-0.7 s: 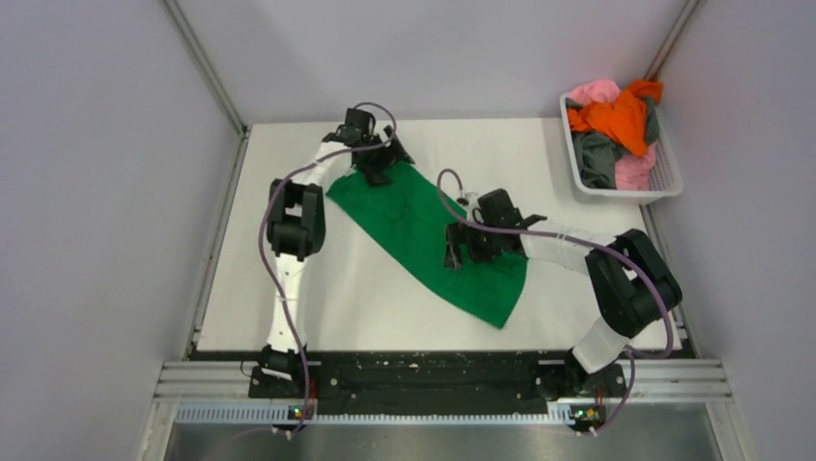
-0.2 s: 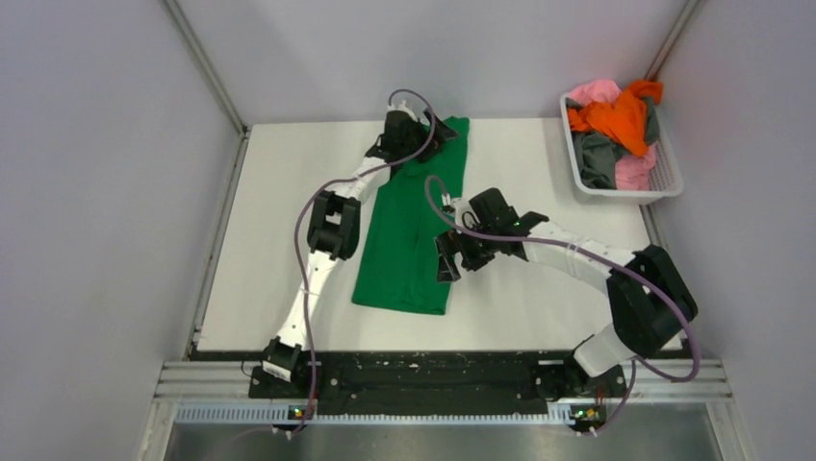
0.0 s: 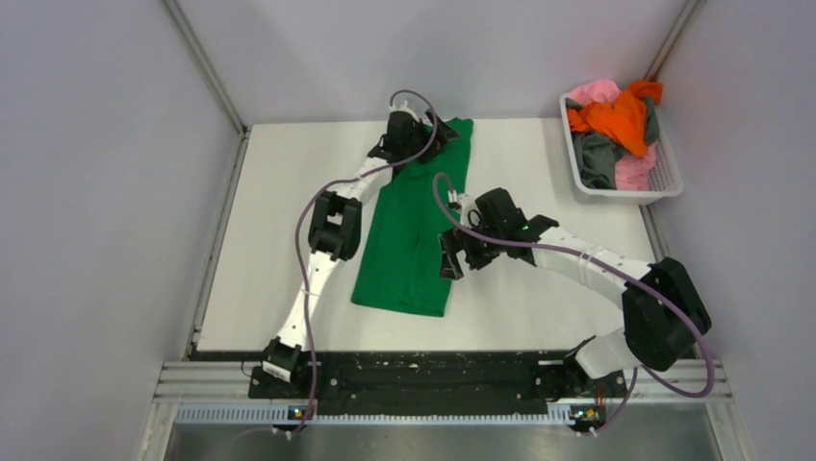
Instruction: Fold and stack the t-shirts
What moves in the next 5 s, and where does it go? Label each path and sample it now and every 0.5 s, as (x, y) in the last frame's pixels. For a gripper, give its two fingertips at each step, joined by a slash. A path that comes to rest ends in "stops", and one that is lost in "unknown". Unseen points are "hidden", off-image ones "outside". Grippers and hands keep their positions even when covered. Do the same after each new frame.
green t-shirt: (416, 219) (416, 219) (416, 219) (416, 219) (416, 227) (417, 232) (419, 221) (421, 203) (418, 196) stops
robot's left gripper: (439, 149)/(457, 134) (365, 129)/(393, 113) (334, 271)/(362, 258) (348, 298)/(363, 291) (362, 297)/(362, 297) (370, 313)/(370, 313) (381, 257)/(381, 257) (388, 205)/(388, 205) (386, 187)/(386, 187) (357, 182)/(383, 167) (359, 244)/(381, 230)
robot's right gripper: (440, 274)/(465, 260) (445, 276)/(473, 266) (431, 298)/(454, 296) (430, 306)/(445, 305) (437, 312)/(440, 312) (449, 335)/(451, 335) (439, 276)/(440, 276) (453, 226)/(454, 226) (450, 210)/(451, 210) (438, 186)/(467, 187) (440, 251)/(468, 246)

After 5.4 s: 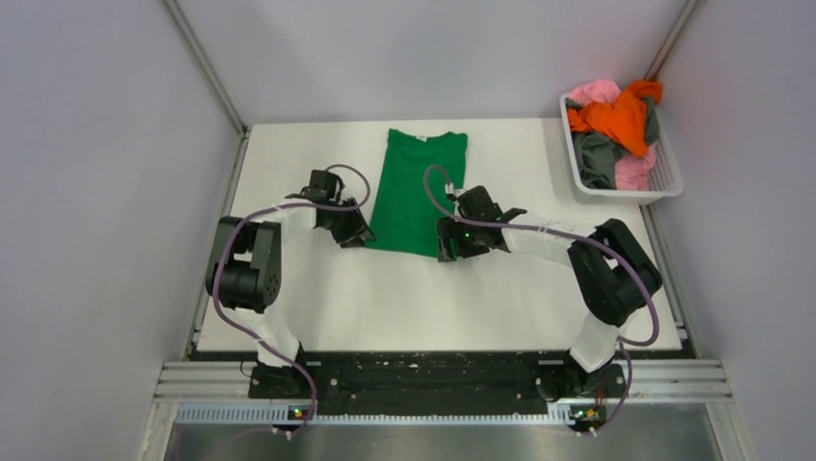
green t-shirt: (418, 196) (418, 196) (421, 206) (423, 205) (420, 191) (419, 183) (420, 181) (420, 181) (376, 171) (323, 160) (298, 154)
robot's left gripper: (366, 244)/(376, 238) (373, 242)/(373, 242) (381, 272)/(381, 272) (385, 200)/(385, 200) (380, 164)/(380, 164) (381, 149)/(381, 149) (367, 154)/(391, 140) (380, 177)/(392, 172) (369, 171)/(369, 171) (276, 157)/(276, 157) (244, 146)/(272, 132)
robot's right gripper: (440, 259)/(462, 254) (449, 259)/(455, 258) (463, 288)/(463, 288) (471, 214)/(471, 214) (466, 172)/(466, 173) (462, 160)/(462, 160) (457, 155)/(481, 158) (473, 178)/(502, 180) (486, 181)/(517, 182) (495, 189)/(528, 189) (500, 194)/(533, 193)

